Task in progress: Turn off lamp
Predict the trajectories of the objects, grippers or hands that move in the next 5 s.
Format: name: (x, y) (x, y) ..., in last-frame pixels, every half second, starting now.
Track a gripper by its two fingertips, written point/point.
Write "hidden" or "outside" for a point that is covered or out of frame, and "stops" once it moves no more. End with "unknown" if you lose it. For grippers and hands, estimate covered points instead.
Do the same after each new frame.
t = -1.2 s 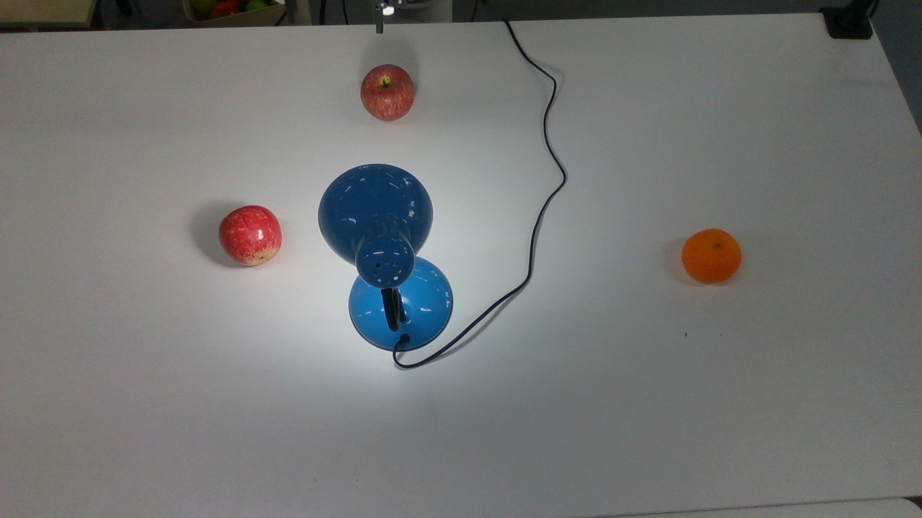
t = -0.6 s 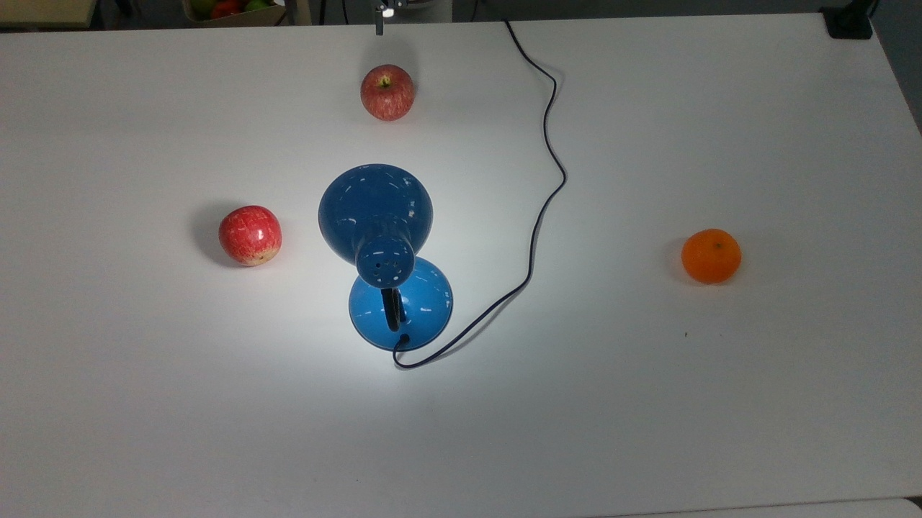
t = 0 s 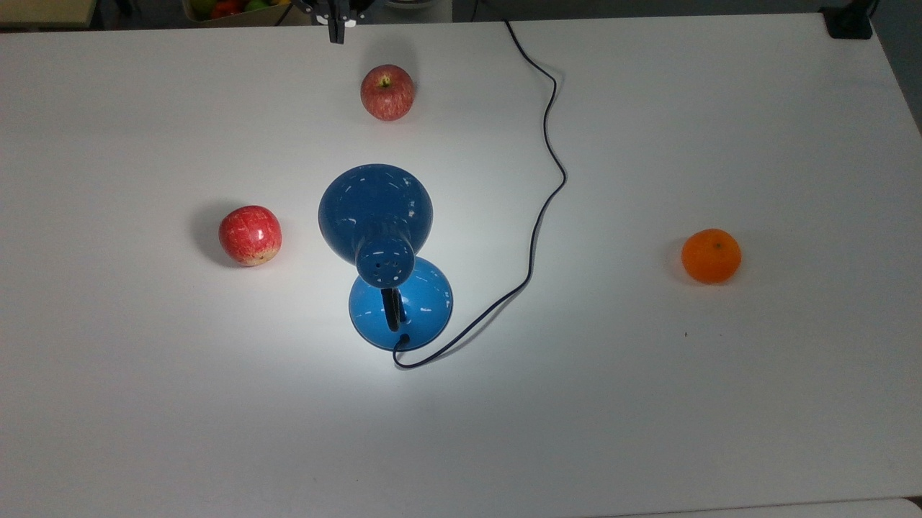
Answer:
black robot gripper: (334, 42)/(341, 42) (341, 63)/(348, 63) (360, 130)/(367, 130) (380, 205)/(388, 205) (387, 236)/(394, 236) (390, 255)/(398, 255) (392, 261)/(399, 261) (388, 247)/(395, 247) (378, 187)/(385, 187) (366, 96)/(373, 96) (343, 48)/(368, 50)

